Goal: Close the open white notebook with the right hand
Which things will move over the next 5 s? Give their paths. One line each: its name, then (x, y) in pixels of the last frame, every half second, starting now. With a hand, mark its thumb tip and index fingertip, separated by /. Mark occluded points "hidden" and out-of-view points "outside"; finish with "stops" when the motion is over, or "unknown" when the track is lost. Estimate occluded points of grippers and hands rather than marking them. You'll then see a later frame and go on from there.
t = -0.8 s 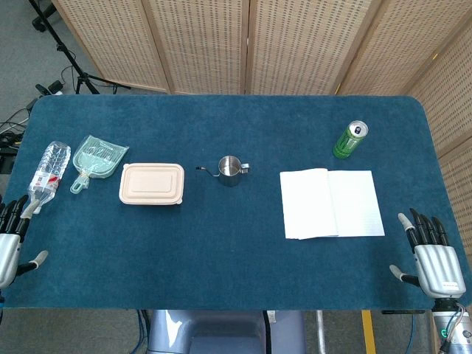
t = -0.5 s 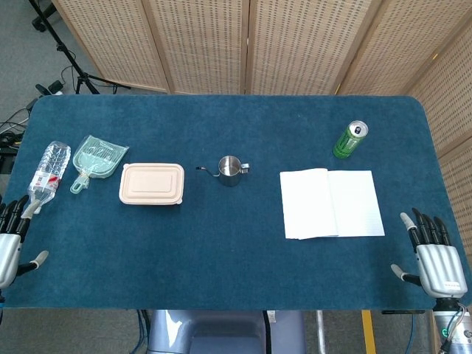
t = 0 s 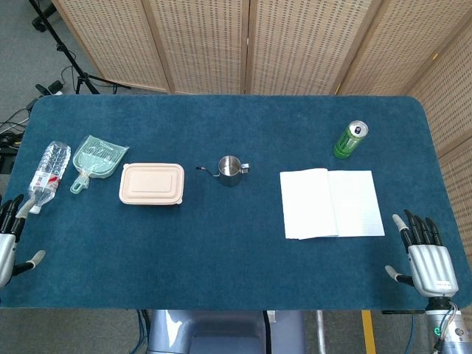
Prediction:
white notebook with yellow spine: (332, 204) (332, 204) (332, 204) (332, 204) (332, 204) (332, 204) (332, 204) (332, 204) (334, 199) (340, 193) (350, 192)
left robot hand: (43, 252)/(34, 199) (43, 252)/(35, 200) (45, 252)/(37, 201) (47, 253)/(40, 201) (50, 253)/(44, 201) (53, 254)/(48, 203) (56, 256)/(52, 204) (57, 257)/(54, 205) (59, 258)/(56, 206) stops
right robot hand: (387, 267)/(394, 215) (383, 264)/(392, 213) (361, 252)/(366, 203) (341, 250)/(344, 202) (325, 248)/(326, 201) (316, 244)/(317, 198) (313, 240)/(315, 195) (313, 238)/(314, 194) (315, 231)/(317, 191) (323, 222)/(326, 188) (336, 215)/(343, 181)

